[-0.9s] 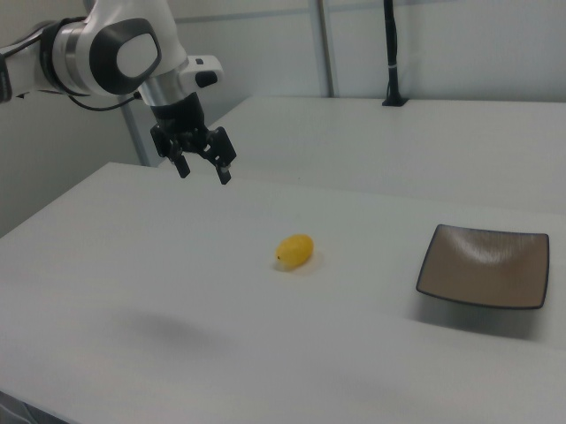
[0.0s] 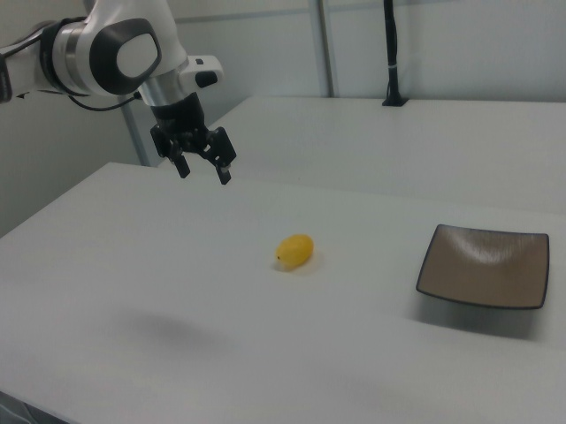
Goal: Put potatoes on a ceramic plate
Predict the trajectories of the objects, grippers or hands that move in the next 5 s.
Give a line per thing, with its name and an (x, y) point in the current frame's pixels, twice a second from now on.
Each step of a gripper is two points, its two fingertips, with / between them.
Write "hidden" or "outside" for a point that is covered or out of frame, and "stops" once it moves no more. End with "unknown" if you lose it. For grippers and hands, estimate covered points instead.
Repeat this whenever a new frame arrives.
yellow potato: (294, 251) (294, 251) (294, 251) (294, 251) (294, 251) (294, 251) (294, 251) (294, 251) (294, 252) (298, 232) (303, 206)
gripper: (226, 181)/(188, 176) (222, 184)/(185, 178) (240, 173)/(207, 161) (262, 174)/(239, 156) (286, 207)/(265, 190) (301, 233)/(280, 217) (310, 250)/(289, 233) (309, 257)/(289, 241) (305, 261)/(291, 250) (305, 258)/(291, 247) (311, 221)/(294, 211)

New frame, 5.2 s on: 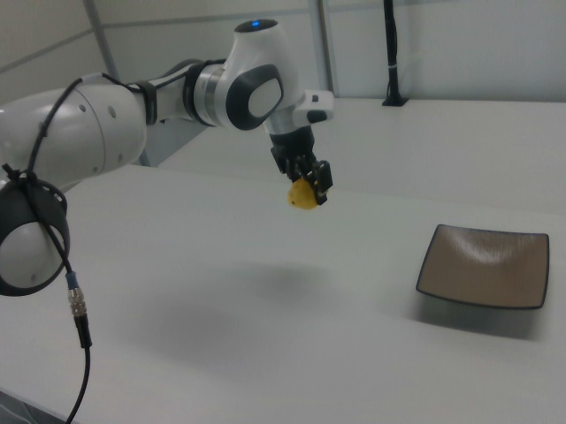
yellow potato: (306, 193) (334, 201) (365, 210) (415, 217) (460, 226) (473, 241) (485, 257) (489, 265) (484, 266) stops
gripper: (321, 204)/(302, 194) (350, 205)/(321, 200) (385, 215)/(351, 214) (446, 213)/(413, 215) (481, 223)/(449, 226) (499, 245)/(467, 248) (504, 254)/(464, 257) (497, 230)/(451, 237) (426, 194)/(378, 195) (294, 171)/(249, 163) (219, 168)/(181, 156)

